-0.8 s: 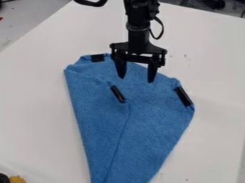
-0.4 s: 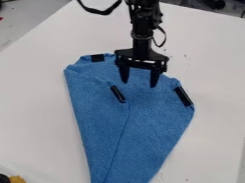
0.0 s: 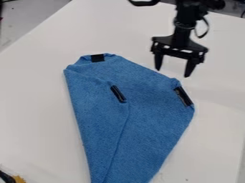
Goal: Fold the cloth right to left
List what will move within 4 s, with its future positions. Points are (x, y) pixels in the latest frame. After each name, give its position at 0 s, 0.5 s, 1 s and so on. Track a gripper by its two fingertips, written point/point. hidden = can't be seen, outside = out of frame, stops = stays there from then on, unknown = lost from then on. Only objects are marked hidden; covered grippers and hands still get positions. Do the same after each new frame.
blue cloth: (127, 113) (127, 113) (127, 113) (127, 114) (128, 115) (128, 116) (127, 117) (121, 120) (115, 121)
black robot gripper: (158, 71)/(186, 77) (166, 83)/(195, 90) (175, 96)/(203, 104) (168, 95)/(189, 100) (162, 94)/(175, 97) (156, 93)/(161, 94) (140, 108)/(144, 108) (122, 115)/(131, 115) (111, 113)/(126, 114)

